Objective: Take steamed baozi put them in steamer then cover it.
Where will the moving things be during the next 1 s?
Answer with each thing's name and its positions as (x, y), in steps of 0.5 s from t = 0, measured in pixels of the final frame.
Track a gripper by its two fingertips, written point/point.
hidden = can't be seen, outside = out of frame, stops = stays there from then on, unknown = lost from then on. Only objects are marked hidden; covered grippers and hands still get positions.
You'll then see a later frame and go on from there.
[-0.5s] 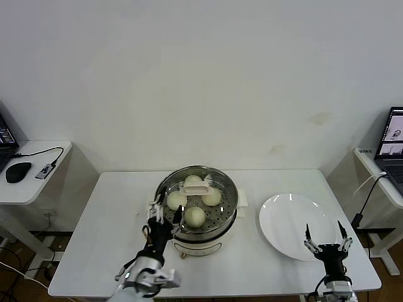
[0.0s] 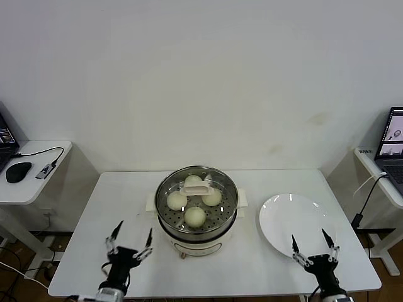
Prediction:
robot's left gripper: (127, 218)/(155, 226) (97, 247)/(127, 246) (100, 254)/(129, 252)
robot's right gripper: (322, 230)/(294, 235) (315, 241)/(288, 247) (307, 250)/(281, 257)

